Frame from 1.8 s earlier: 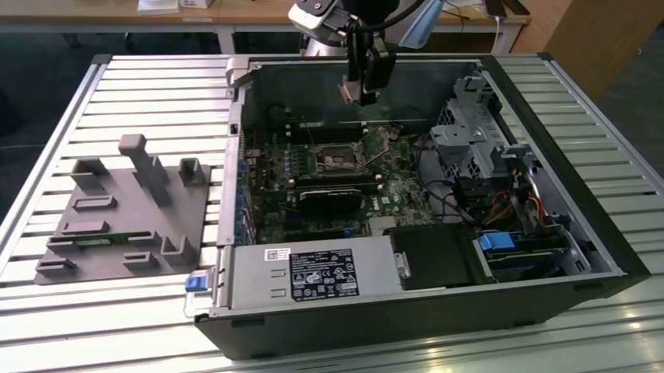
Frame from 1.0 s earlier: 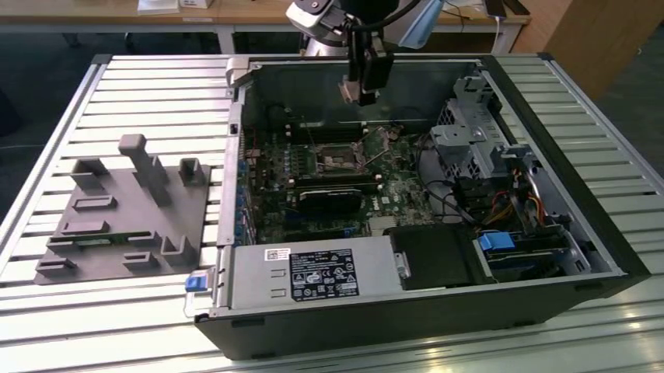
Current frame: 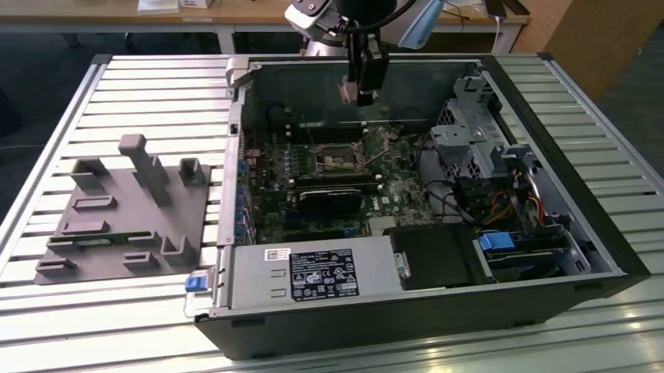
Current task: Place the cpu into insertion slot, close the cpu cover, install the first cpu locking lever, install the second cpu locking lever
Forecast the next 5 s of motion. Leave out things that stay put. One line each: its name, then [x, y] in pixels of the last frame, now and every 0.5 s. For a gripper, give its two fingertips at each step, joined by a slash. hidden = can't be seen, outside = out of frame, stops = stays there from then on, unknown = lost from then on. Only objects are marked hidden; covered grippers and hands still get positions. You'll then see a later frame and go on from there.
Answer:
silver square CPU: [354, 92] [353, 94] [353, 95] [353, 97] [353, 99] [352, 100] [352, 101] [352, 102] stops
gripper: [362, 114]/[355, 94] [361, 116]/[354, 96] [360, 117]/[354, 98] [360, 119]/[353, 99] [360, 120]/[353, 100] [359, 121]/[353, 102] [359, 122]/[352, 103] stops

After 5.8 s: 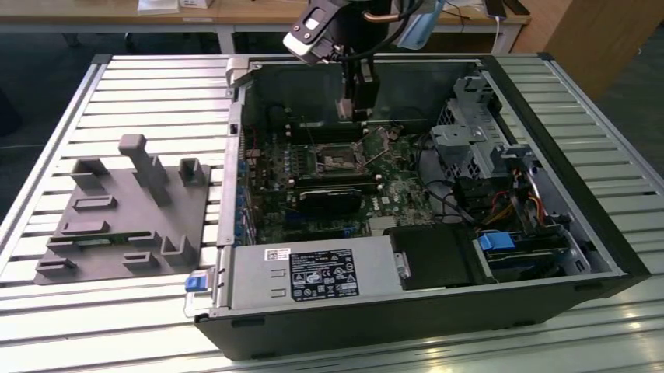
silver square CPU: [351, 109] [351, 110] [350, 113] [350, 115] [350, 116] [349, 118] [349, 119] [349, 120] [348, 122] stops
gripper: [357, 129]/[352, 109] [357, 130]/[351, 111] [356, 133]/[351, 114] [355, 134]/[351, 115] [355, 135]/[350, 116] [355, 136]/[350, 117] [354, 137]/[350, 118] [354, 139]/[350, 120] [354, 141]/[349, 122] [353, 144]/[349, 125] [352, 146]/[348, 127]

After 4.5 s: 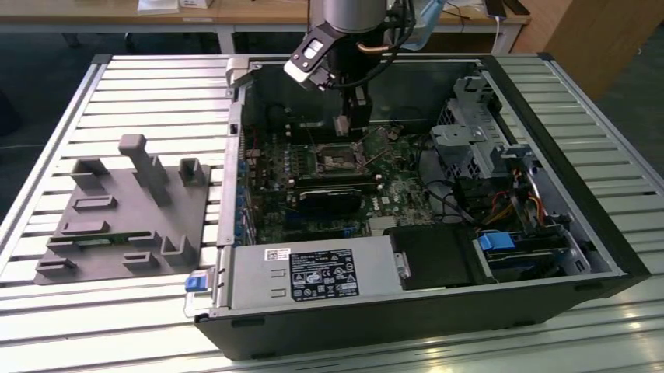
silver square CPU: [348, 125] [347, 127] [347, 128] [347, 129] [346, 132] [344, 136] [341, 140] [340, 142] [340, 142] [340, 148] [340, 148]
gripper: [353, 144]/[349, 125] [352, 146]/[348, 127] [352, 147]/[348, 128] [352, 148]/[348, 129] [351, 151]/[347, 132] [349, 155]/[345, 136] [345, 159]/[342, 140] [345, 161]/[341, 142] [345, 161]/[341, 143] [344, 167]/[340, 148] [344, 167]/[340, 148]

